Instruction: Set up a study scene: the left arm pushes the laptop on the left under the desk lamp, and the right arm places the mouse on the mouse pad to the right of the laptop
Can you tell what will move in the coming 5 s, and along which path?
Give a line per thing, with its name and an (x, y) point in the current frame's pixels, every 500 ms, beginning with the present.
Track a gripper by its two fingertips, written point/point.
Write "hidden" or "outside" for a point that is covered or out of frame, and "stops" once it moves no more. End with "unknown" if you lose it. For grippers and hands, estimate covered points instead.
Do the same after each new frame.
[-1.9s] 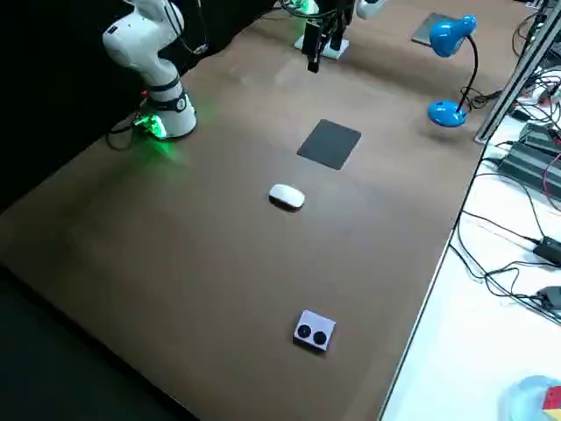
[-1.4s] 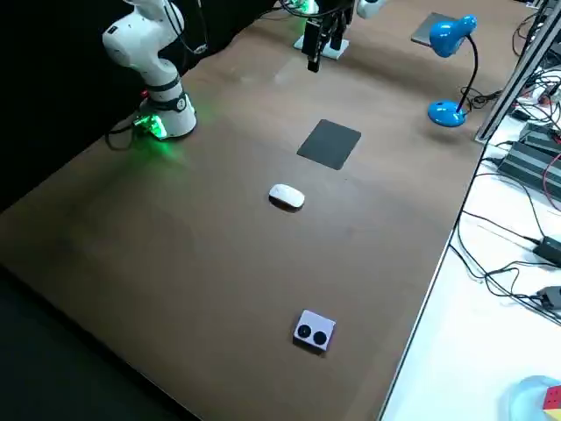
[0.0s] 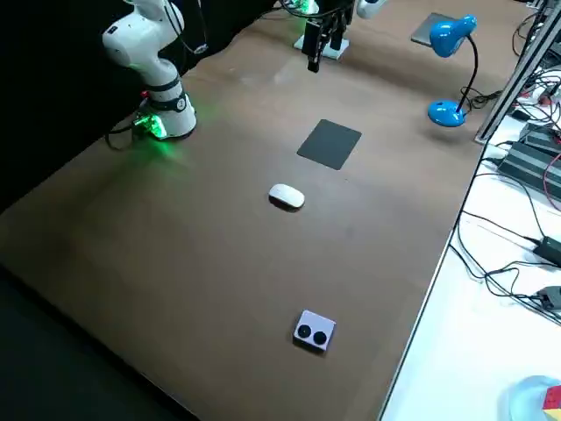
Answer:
white computer mouse: (287, 196) (287, 196) (287, 196) (287, 196) (287, 196) (287, 196) (287, 196) (287, 196) (287, 196) (298, 182) (310, 169)
left gripper: (313, 71)/(336, 49) (314, 71)/(337, 49) (307, 110)/(328, 89) (299, 153)/(318, 132) (292, 190)/(308, 170) (284, 195)/(301, 176) (279, 200)/(295, 181) (281, 203)/(294, 186) (282, 207)/(292, 191) (294, 193)/(304, 177) (306, 179)/(315, 164)
right gripper: outside outside outside outside outside outside (450, 11)/(469, 15) (448, 14)/(468, 18) (446, 16)/(467, 21) (444, 19)/(464, 24) (439, 23)/(460, 29)

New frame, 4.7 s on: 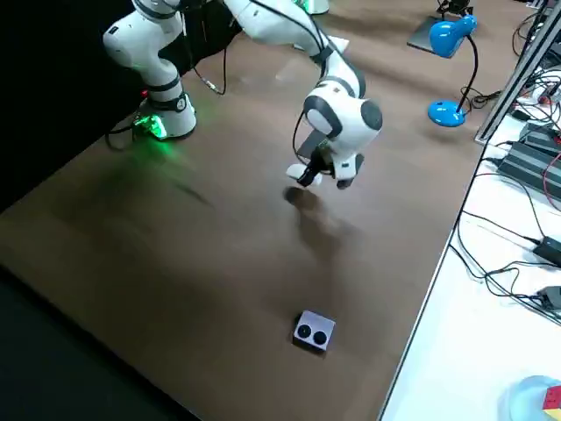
white computer mouse: (304, 175) (314, 164) (324, 153) (334, 143) stops
silver laptop: (439, 37) (433, 44) (427, 51) (420, 57) (412, 64) (408, 68) hidden hidden (373, 93) stops
left gripper: (301, 185)/(310, 169) (311, 174)/(320, 159) (320, 163)/(329, 148) (330, 153)/(338, 138) (329, 153)/(339, 137) (331, 151)/(343, 133) (335, 143)/(351, 123) (340, 123)/(360, 102) (344, 102)/(366, 80) (335, 81)/(359, 58) (322, 76)/(346, 54)
right gripper: (443, 20)/(463, 25) (436, 26)/(457, 32) (430, 32)/(451, 38) (424, 38)/(445, 44) (415, 44)/(436, 51) (405, 51)/(426, 58) (395, 58)/(416, 65) (387, 64)/(408, 71) (379, 69)/(401, 76) (377, 69)/(399, 76) (398, 53)/(421, 60)

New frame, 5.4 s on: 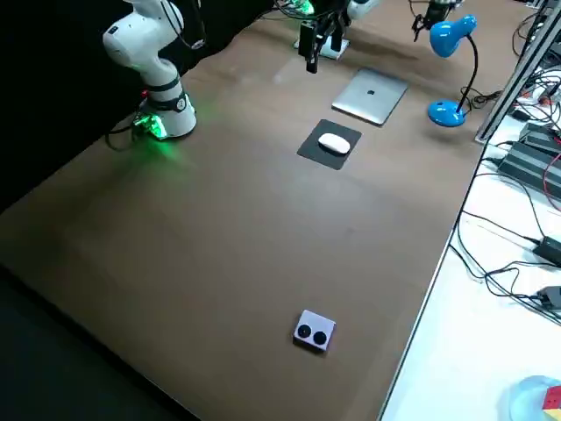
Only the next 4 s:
left gripper: (311, 72)/(336, 51) (307, 66)/(332, 45) (302, 60)/(327, 39) (301, 60)/(326, 38) stops

